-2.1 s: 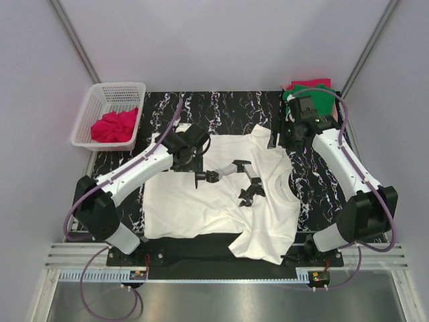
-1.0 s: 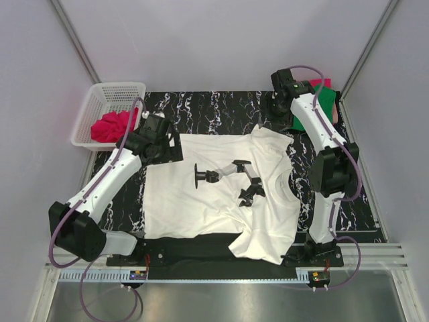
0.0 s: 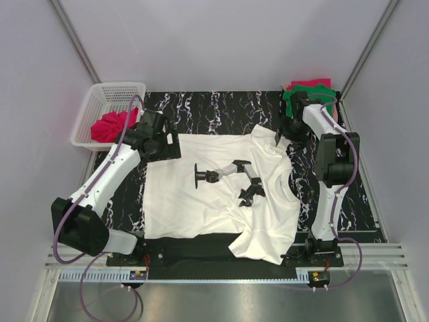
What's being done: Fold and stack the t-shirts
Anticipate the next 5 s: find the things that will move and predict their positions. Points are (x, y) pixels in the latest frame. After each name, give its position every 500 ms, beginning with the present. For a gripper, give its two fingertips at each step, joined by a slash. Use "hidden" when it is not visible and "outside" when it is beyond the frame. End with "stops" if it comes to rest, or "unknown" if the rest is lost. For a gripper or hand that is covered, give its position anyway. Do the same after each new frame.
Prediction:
robot's right gripper: (277, 145)/(294, 150) (279, 139)/(295, 145) (276, 139)/(291, 146) (274, 135)/(289, 141) (274, 131)/(289, 138) (276, 136)/(291, 142) (279, 139)/(294, 146) (280, 133)/(295, 139) (282, 136)/(297, 142) (287, 136)/(291, 137) (288, 136)/(288, 136)

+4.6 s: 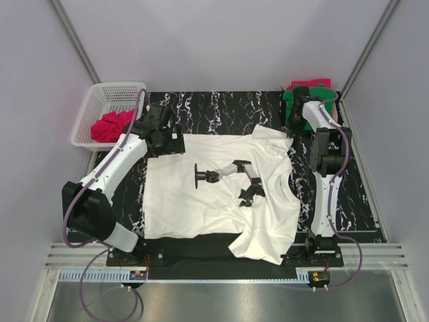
robot's left gripper: (158, 156)/(181, 152) (154, 151)/(177, 146) (155, 138)/(175, 132) (150, 144)/(169, 137) (150, 141)/(168, 134) (150, 141)/(165, 135) (153, 141)/(168, 135) (155, 144)/(168, 137) (157, 142)/(157, 142) (153, 143)/(153, 143) (152, 130)/(152, 130)
robot's right gripper: (288, 136)/(289, 136) (287, 136)/(287, 136) (288, 135)/(288, 135) (287, 130)/(287, 130) (287, 129)/(287, 129) (286, 127)/(286, 127) (286, 125)/(286, 125) (286, 125)/(286, 125) (285, 127)/(285, 127) (285, 127)/(285, 127) (287, 121)/(287, 121)

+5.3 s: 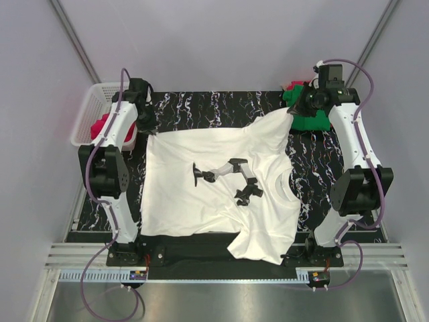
robot's left gripper: (154, 134)/(154, 134) (153, 133)/(153, 133) (150, 128)/(150, 128) (153, 131)/(153, 131) (163, 130)/(163, 130) (167, 134)/(169, 133) (162, 131)/(173, 128) (162, 134)/(172, 131) (157, 131)/(167, 128) (159, 131)/(168, 128) (164, 132)/(170, 130)
robot's right gripper: (289, 111)/(289, 111) (289, 105)/(289, 105) (292, 97)/(292, 97) (295, 97)/(295, 97) (301, 99)/(301, 99) (296, 103)/(296, 103) (295, 102)/(295, 102) (293, 109)/(293, 109) stops

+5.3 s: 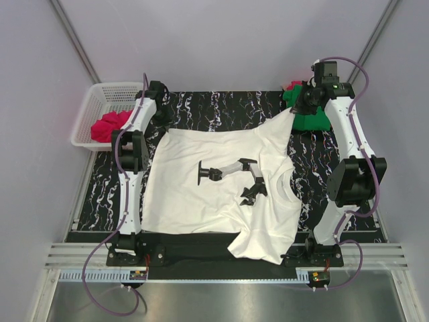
white t-shirt with robot arm print: (224, 184) (224, 184) (222, 182) (222, 182) (223, 179) (222, 177) (221, 176) (220, 174) (223, 176) (223, 183) (224, 188)
robot's left gripper: (167, 132)/(167, 132) (165, 134)/(165, 134) (160, 126)/(160, 126) (150, 128)/(150, 128) (144, 127)/(144, 127) (140, 128)/(140, 128) (137, 125)/(137, 125) (139, 117)/(139, 117) (141, 129)/(141, 129) (141, 141)/(141, 141) (143, 152)/(143, 152)
robot's right gripper: (291, 110)/(291, 110) (290, 114)/(290, 114) (293, 113)/(293, 113) (298, 110)/(298, 110) (302, 101)/(302, 101) (306, 100)/(306, 100) (308, 98)/(308, 98) (305, 92)/(305, 92) (302, 106)/(302, 106) (295, 117)/(295, 117) (296, 132)/(296, 132)

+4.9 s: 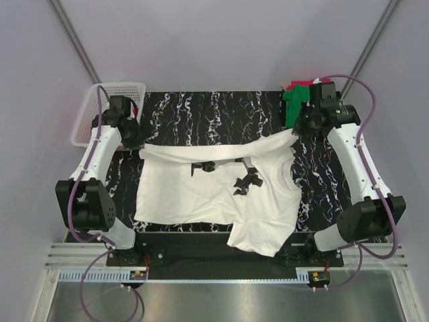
white t-shirt with robot arm print: (223, 188) (225, 188) (225, 187) (225, 193) (225, 196) (225, 197) (224, 196) (223, 188) (223, 178) (223, 175) (223, 172)
robot's left gripper: (143, 147)/(143, 147) (139, 156)/(139, 156) (139, 155)/(139, 155) (142, 163)/(142, 163) (148, 167)/(148, 167) (149, 172)/(149, 172) (145, 173)/(145, 173) (148, 136)/(148, 135) (156, 121)/(156, 121) stops
robot's right gripper: (294, 131)/(294, 131) (303, 131)/(303, 131) (304, 129)/(304, 129) (301, 142)/(301, 142) (299, 150)/(299, 150) (295, 161)/(295, 161) (296, 165)/(296, 165) (292, 131)/(292, 131) (290, 109)/(290, 109) (287, 103)/(287, 103) (289, 90)/(289, 90)

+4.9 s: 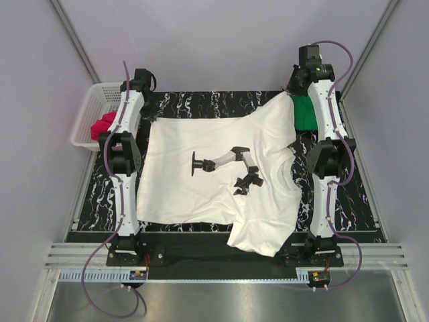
white t-shirt with robot arm print: (223, 172) (223, 172) (223, 173) (223, 173) (223, 183) (223, 187) (223, 190) (223, 193) stops
robot's left gripper: (154, 121)/(154, 121) (156, 119)/(156, 119) (155, 119)/(155, 119) (150, 123)/(150, 123) (151, 137)/(151, 137) (145, 143)/(145, 143) (146, 157)/(146, 157) (146, 161)/(146, 161) (145, 165)/(145, 165) (140, 168)/(150, 165) (138, 166)/(149, 163)
robot's right gripper: (289, 93)/(289, 93) (284, 92)/(284, 92) (283, 93)/(283, 93) (288, 96)/(288, 96) (283, 118)/(283, 118) (285, 131)/(285, 131) (285, 144)/(285, 144) (286, 154)/(286, 154) (286, 161)/(286, 161) (286, 167)/(287, 168) (291, 162)/(297, 164)

